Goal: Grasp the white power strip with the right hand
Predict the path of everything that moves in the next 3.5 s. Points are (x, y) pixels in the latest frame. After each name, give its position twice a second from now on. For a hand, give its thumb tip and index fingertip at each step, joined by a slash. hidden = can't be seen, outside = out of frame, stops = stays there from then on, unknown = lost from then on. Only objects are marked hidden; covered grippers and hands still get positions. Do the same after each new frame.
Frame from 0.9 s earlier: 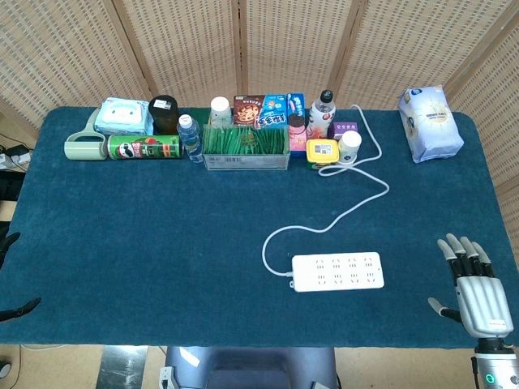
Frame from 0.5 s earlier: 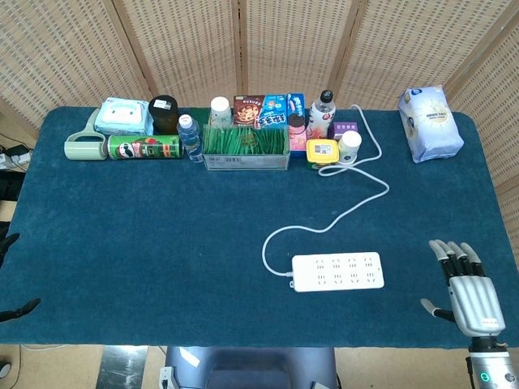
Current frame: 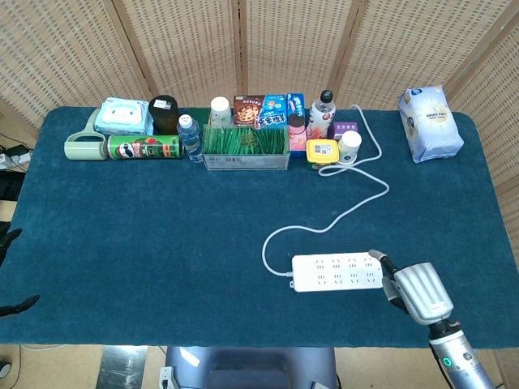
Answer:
right robot hand: (384, 280)/(371, 252) (340, 293)/(324, 274) (322, 292)/(306, 274) (319, 290)/(305, 272) (320, 289)/(306, 271) (322, 289)/(308, 271) (320, 289)/(306, 271) (318, 278)/(303, 258)

